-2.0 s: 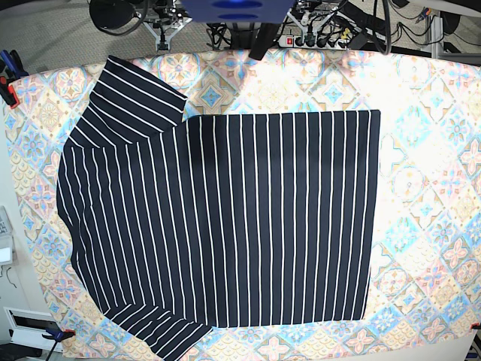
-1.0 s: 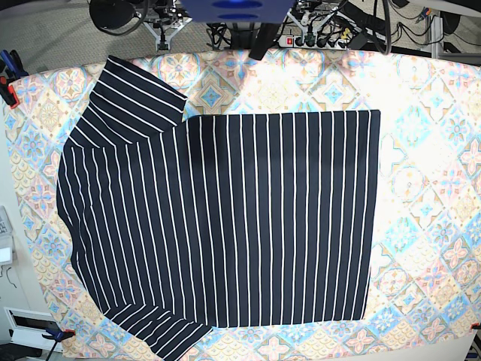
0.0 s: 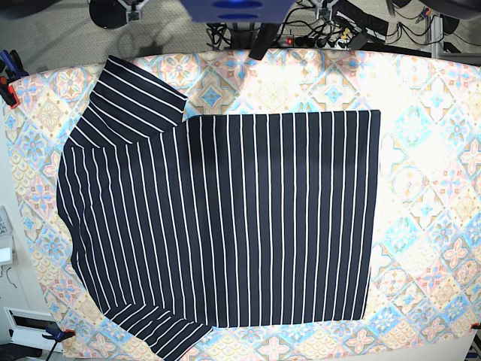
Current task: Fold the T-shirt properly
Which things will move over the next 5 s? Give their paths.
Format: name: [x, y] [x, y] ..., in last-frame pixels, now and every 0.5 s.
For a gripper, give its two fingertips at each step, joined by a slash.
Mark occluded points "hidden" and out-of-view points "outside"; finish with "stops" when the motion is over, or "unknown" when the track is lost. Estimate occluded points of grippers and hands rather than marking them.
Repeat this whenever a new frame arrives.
robot's left gripper: outside outside [326, 21]/[325, 21] [333, 60]/[333, 60] [364, 91]/[351, 94] [369, 113]/[360, 121] [360, 100]/[355, 109] [359, 114]/[354, 124] [354, 95]/[350, 105] [358, 107]/[355, 117] [355, 117]/[353, 124]
robot's right gripper: outside outside [97, 10]/[97, 10] [85, 39]/[85, 39] [84, 55]/[84, 55] [84, 59]/[84, 59] stops

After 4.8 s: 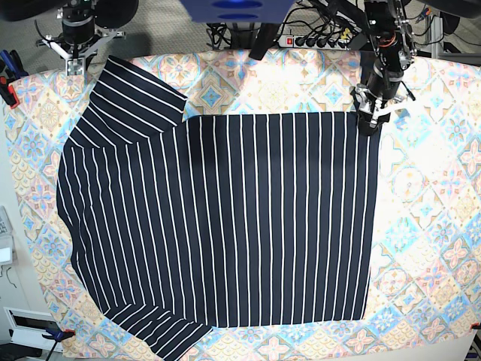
navy white-striped T-shirt: [213, 214] [214, 212] [214, 210] [215, 210] [215, 210] [215, 209] [218, 205] [219, 207] [221, 210] [222, 212] [223, 215]
robot's left gripper: [359, 115]/[356, 125] [343, 118]/[343, 118] [347, 110]/[347, 111] [349, 111]/[348, 111] [349, 111]/[348, 111] [349, 113]/[348, 113] [351, 110]/[351, 111] [353, 82]/[353, 82] [362, 91]/[362, 91] [366, 150]/[366, 150] [368, 171]/[368, 171]
robot's right gripper: [84, 61]/[83, 61] [84, 61]/[83, 61] [103, 71]/[88, 72] [112, 96]/[97, 95] [106, 83]/[93, 79] [111, 85]/[100, 82] [111, 75]/[110, 75] [91, 53]/[90, 53] [87, 76]/[87, 76] [86, 141]/[85, 141] [89, 167]/[88, 166]

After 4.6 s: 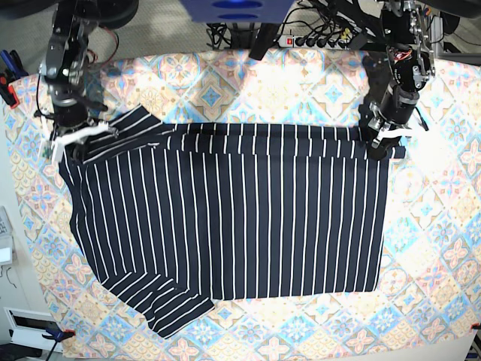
robot's left gripper: [367, 155]/[367, 156] [367, 172]/[367, 172] [365, 180]/[365, 180] [365, 171]/[361, 177] [369, 165]/[358, 180] [370, 164]/[358, 180] [379, 160]/[370, 177] [374, 148]/[363, 164] [367, 139]/[359, 156] [362, 127]/[355, 145] [362, 142]/[357, 161]
robot's right gripper: [86, 149]/[85, 149] [90, 171]/[89, 171] [108, 199]/[108, 199] [111, 200]/[100, 197] [110, 184]/[98, 182] [103, 185]/[91, 183] [102, 176]/[90, 174] [104, 158]/[91, 156] [106, 150]/[93, 148] stops

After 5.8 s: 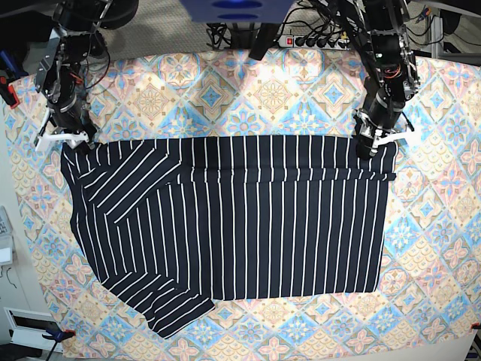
navy white-striped T-shirt: [224, 220] [224, 220] [224, 220] [222, 216] [222, 190] [222, 179] [222, 169] [221, 167] [221, 164] [221, 161] [221, 158]
robot's left gripper: [356, 149]/[356, 151] [356, 150]/[356, 151] [356, 150]/[356, 150] [354, 147]/[354, 148] [354, 114]/[354, 114] [354, 98]/[354, 98] [354, 85]/[353, 85] [351, 80]/[350, 81] [350, 77]/[350, 78] [349, 73]/[349, 73] [352, 70]/[352, 71]
robot's right gripper: [94, 148]/[85, 138] [94, 154]/[89, 142] [95, 156]/[93, 151] [93, 140]/[93, 139] [88, 120]/[88, 119] [86, 109]/[86, 108] [84, 103]/[83, 102] [85, 98]/[84, 97] [88, 95]/[87, 94] [92, 89]/[92, 88] [90, 88]/[89, 87]

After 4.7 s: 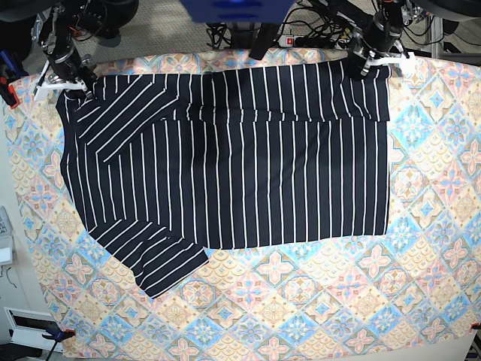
navy white-striped T-shirt: [221, 161] [222, 157] [224, 153] [224, 152] [220, 150] [216, 147] stops
robot's left gripper: [349, 71]/[349, 71] [354, 71]/[354, 71] [361, 71]/[361, 72] [357, 61]/[352, 70] [358, 50]/[353, 59] [370, 51]/[364, 61] [373, 69]/[366, 78] [385, 45]/[378, 54] [382, 77]/[375, 86] [402, 145]/[395, 154] [408, 176]/[402, 187]
robot's right gripper: [92, 89]/[91, 88] [87, 86]/[86, 85] [85, 82]/[84, 81] [86, 83]/[82, 78] [69, 74]/[66, 66] [62, 80]/[58, 70] [59, 90]/[53, 79] [47, 75]/[42, 65] [40, 105]/[34, 94] [62, 154]/[52, 146] [89, 186]/[75, 182]

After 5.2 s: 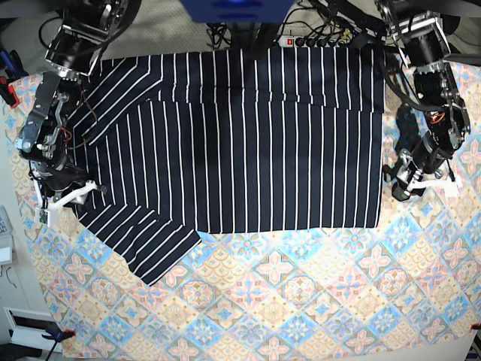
navy white-striped T-shirt: [213, 146] [213, 146] [213, 146] [213, 146] [213, 145] [212, 143] [212, 143] [212, 143] [213, 141] [213, 140] [213, 136]
robot's left gripper: [398, 185]/[391, 195] [390, 204]/[380, 214] [377, 196]/[367, 205] [364, 198]/[361, 201] [359, 196]/[358, 196] [368, 191]/[368, 192] [368, 188]/[367, 188] [367, 184]/[367, 184] [369, 190]/[368, 190] [370, 183]/[369, 183] [381, 174]/[380, 175]
robot's right gripper: [90, 197]/[76, 193] [88, 200]/[75, 196] [88, 199]/[74, 195] [90, 200]/[76, 196] [96, 216]/[82, 214] [96, 207]/[75, 203] [97, 205]/[77, 200] [98, 199]/[90, 198] [92, 206]/[89, 206] [72, 191]/[70, 192] [72, 186]/[65, 186]

